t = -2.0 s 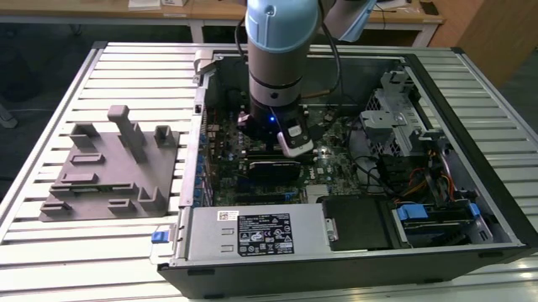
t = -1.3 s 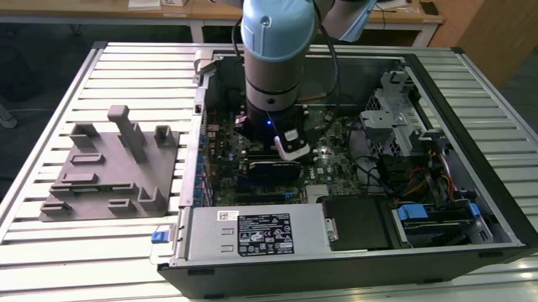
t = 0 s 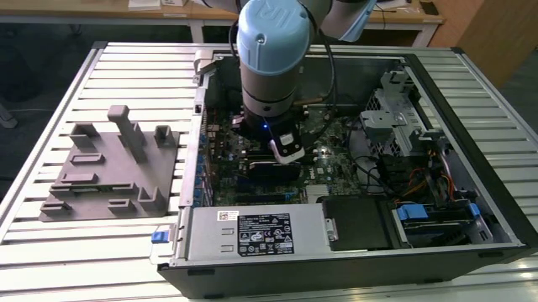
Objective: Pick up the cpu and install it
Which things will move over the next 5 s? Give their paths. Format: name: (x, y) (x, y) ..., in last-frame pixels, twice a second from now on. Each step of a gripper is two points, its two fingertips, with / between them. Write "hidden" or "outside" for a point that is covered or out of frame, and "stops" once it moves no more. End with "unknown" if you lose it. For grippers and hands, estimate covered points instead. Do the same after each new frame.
gripper: (266, 151)/(265, 151) (265, 152)/(265, 152) (265, 150)/(265, 150) (265, 146)/(265, 146) (266, 144)/(265, 144) (266, 144)/(266, 144) (268, 140)/(267, 140) (271, 138)/(270, 138) (275, 138)/(274, 138) (279, 138)/(278, 138) (282, 138)/(282, 138)

